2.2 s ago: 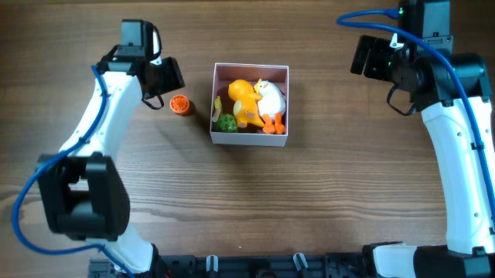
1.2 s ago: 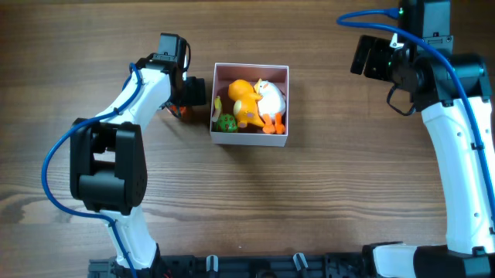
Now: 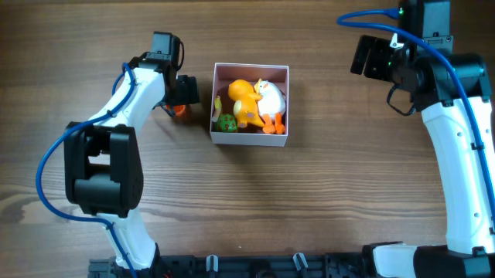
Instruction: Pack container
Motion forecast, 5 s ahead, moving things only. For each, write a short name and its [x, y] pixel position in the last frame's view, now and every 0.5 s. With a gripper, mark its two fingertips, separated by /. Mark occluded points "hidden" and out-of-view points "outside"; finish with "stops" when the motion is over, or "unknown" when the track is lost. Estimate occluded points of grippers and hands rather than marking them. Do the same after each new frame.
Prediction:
robot's left gripper: [159, 101]/[191, 97] [162, 105]/[193, 101] [163, 112]/[193, 108] [167, 111]/[189, 108] [170, 109]/[187, 107] [169, 87]/[187, 84] [238, 92]/[256, 96] [254, 78]/[272, 83] [251, 84]/[270, 89] [251, 72]/[270, 76] [236, 72]/[252, 74]

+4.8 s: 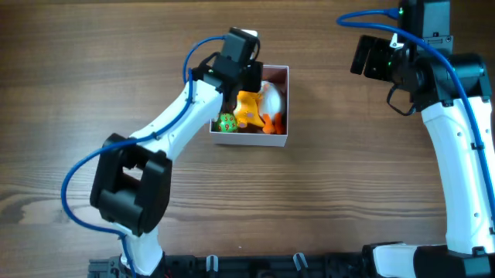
robot's left gripper: [241, 70]/[259, 72] [229, 83]/[244, 85] [215, 91]/[242, 93] [191, 57]/[221, 55] [114, 71]/[153, 52] stops
robot's right gripper: [360, 53]/[407, 62] [360, 53]/[407, 62] [360, 53]/[407, 62] [360, 53]/[407, 62] [360, 53]/[407, 62] [360, 53]/[407, 62] [407, 59]/[464, 72] [426, 186]/[480, 187] [391, 148]/[436, 149] [353, 140]/[398, 133] [342, 146]/[383, 140]

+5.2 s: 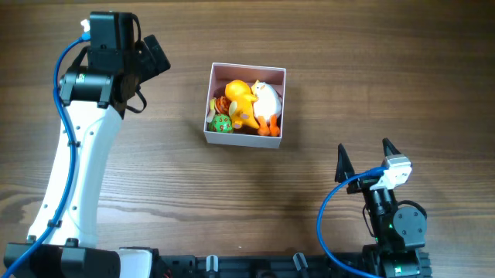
robot's left gripper: [115, 71]/[154, 52] [115, 71]/[154, 52] [114, 71]/[154, 52] [5, 132]/[57, 110] outside [46, 233]/[91, 225] [105, 144]/[143, 140] [125, 145]/[162, 141] [125, 145]/[167, 145] stops

